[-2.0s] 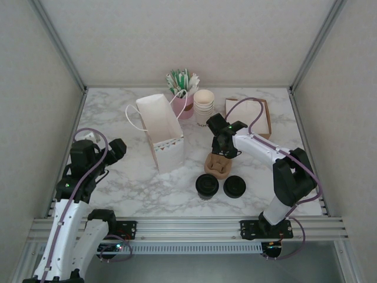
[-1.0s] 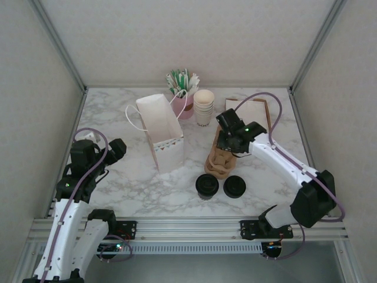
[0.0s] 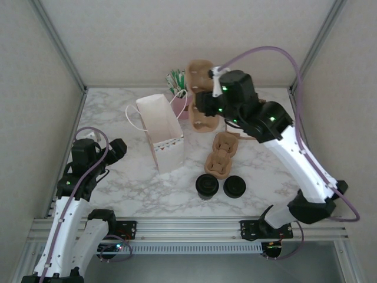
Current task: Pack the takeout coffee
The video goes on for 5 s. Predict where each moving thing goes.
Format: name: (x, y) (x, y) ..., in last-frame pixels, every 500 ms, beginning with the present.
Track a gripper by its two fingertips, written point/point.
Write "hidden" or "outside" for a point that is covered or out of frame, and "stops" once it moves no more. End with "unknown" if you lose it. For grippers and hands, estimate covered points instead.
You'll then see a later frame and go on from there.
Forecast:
brown pulp cup carrier: (202, 96) (176, 99) (161, 105) (161, 115) (163, 121) (164, 126) (165, 129) (165, 132) (166, 135) (166, 139) (166, 143)
robot's right gripper: (199, 96)/(207, 95) (163, 99)/(170, 97) (156, 106)/(163, 103) (158, 115)/(165, 112) (160, 119)/(167, 116) (160, 123)/(167, 121) (160, 127)/(167, 125) (161, 130)/(167, 128) (161, 135)/(167, 132) (160, 138)/(168, 135) (158, 139)/(168, 134)

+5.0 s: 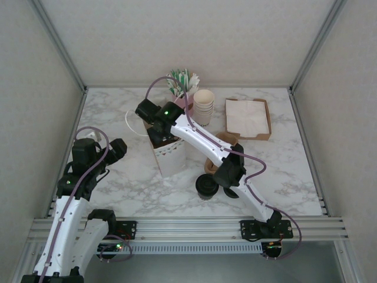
robot's right gripper: (158, 139)/(168, 134) (158, 138)/(168, 133) (157, 136)/(168, 131) (156, 131)/(168, 126) (153, 114)/(174, 107) (186, 125)/(212, 114) (215, 177)/(232, 161) (218, 186)/(228, 163) (214, 201)/(215, 179) (208, 195)/(210, 174) (207, 194)/(209, 174)

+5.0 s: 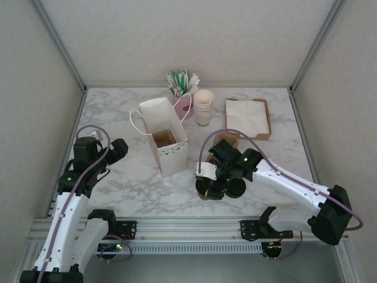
brown pulp cup carrier: (167, 145) (167, 145) (167, 145) (167, 145) (167, 145) (167, 145) (167, 145) (167, 146) (170, 152) (173, 162) (176, 168)
paper bag with handles: (164, 137) (164, 137) (164, 137) (164, 137) (164, 137) (164, 137) (164, 137) (165, 138) (168, 144) (172, 155) (175, 163)
black lidded coffee cup: (207, 186) (207, 186) (207, 186) (206, 186) (205, 181) (202, 170) (198, 157) (192, 142) (184, 128) (177, 127) (173, 137)
robot's left gripper: (105, 153)/(122, 144) (105, 153)/(122, 144) (105, 153)/(122, 144) (105, 153)/(122, 144) (107, 154)/(123, 144) (114, 132)/(126, 120) (135, 112)/(144, 103) (147, 119)/(157, 111) (146, 129)/(157, 121) (145, 144)/(157, 135) (142, 153)/(155, 145)
robot's right gripper: (207, 194)/(209, 174) (207, 193)/(208, 174) (206, 192)/(208, 174) (206, 191)/(207, 176) (206, 186)/(209, 171) (207, 173)/(214, 159) (206, 161)/(215, 147) (196, 148)/(206, 134) (185, 128)/(197, 117) (177, 127)/(190, 117) (168, 140)/(181, 129)

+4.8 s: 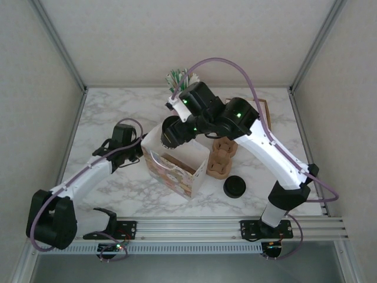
black lidded coffee cup: (173, 132) (172, 144) (170, 151) (169, 154) (169, 153) (171, 152) (171, 156) (171, 160) (171, 162) stops
robot's left gripper: (143, 151)/(155, 142) (139, 155)/(152, 147) (125, 152)/(142, 145) (118, 153)/(137, 146) (118, 154)/(137, 148) (118, 156)/(137, 150) (118, 156)/(137, 150) (116, 157)/(133, 151) (120, 161)/(133, 154) (124, 165)/(136, 158) (124, 166)/(137, 159)
robot's right gripper: (171, 133)/(184, 123) (169, 146)/(180, 134) (168, 154)/(178, 141) (167, 157)/(176, 144) (166, 155)/(176, 143) (169, 155)/(178, 143) (168, 159)/(177, 146) (168, 163)/(177, 151) (169, 166)/(176, 154) (166, 167)/(174, 156) (165, 167)/(173, 156)

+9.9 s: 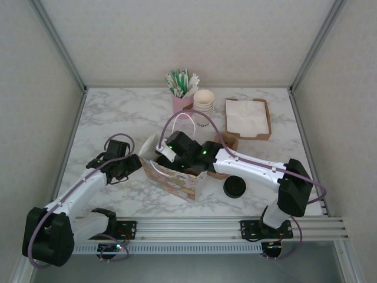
robot's right gripper: (165, 171)/(172, 159) (165, 171)/(173, 159) (167, 172)/(175, 160) (168, 170)/(177, 160) (167, 167)/(177, 159) (165, 167)/(176, 159) (166, 168)/(178, 158) (167, 171)/(181, 159) (166, 169)/(182, 156) (165, 166)/(180, 153) (165, 166)/(180, 153)

